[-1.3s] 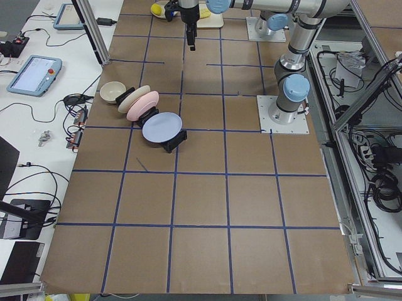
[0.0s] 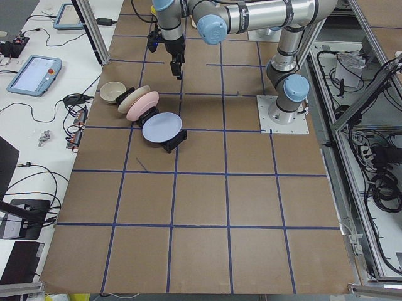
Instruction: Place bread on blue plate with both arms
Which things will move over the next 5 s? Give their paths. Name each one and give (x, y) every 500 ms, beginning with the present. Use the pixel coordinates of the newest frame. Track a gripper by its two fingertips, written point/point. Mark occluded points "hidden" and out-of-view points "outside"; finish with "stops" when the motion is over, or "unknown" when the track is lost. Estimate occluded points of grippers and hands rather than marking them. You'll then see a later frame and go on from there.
blue plate: (162, 127) (162, 127) (162, 127) (162, 127) (162, 127) (165, 124) (172, 117) (178, 111) (181, 98) (182, 78) (182, 59)
robot's left gripper: (180, 79)/(183, 64) (173, 111)/(177, 94) (163, 135)/(169, 118) (155, 146)/(160, 128) (158, 146)/(161, 133) (158, 141)/(158, 139) (155, 139)/(156, 138) (168, 129)/(168, 127) (184, 105)/(185, 104) (183, 79)/(183, 78) (178, 68)/(178, 67)
robot's right gripper: (194, 1)/outside (194, 1)/outside (198, 6)/outside (201, 10)/(195, 4) (201, 16)/(194, 9) (199, 15)/(193, 9) (199, 16)/(194, 9) (199, 16)/(196, 12) (199, 9)/(198, 8) (196, 0)/outside outside

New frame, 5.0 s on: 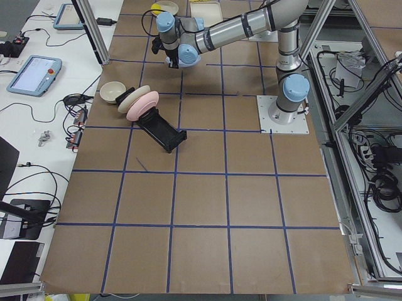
yellow bread: hidden hidden (196, 1) hidden hidden (177, 50) (176, 52) (174, 55) stops
robot's left gripper: (178, 68)/(178, 67) (175, 64)/(176, 63) (173, 65)/(173, 63) (171, 68)/(173, 57) (177, 65)/(179, 52) (181, 55)/(183, 43) stops
robot's right gripper: outside outside (192, 3)/(192, 2) (186, 13)/(185, 12) (176, 39)/(176, 37) (174, 53)/(173, 51) (171, 59)/(169, 52) (171, 54)/(167, 45) (178, 40)/(175, 32) (186, 19)/(184, 11) (191, 4)/outside

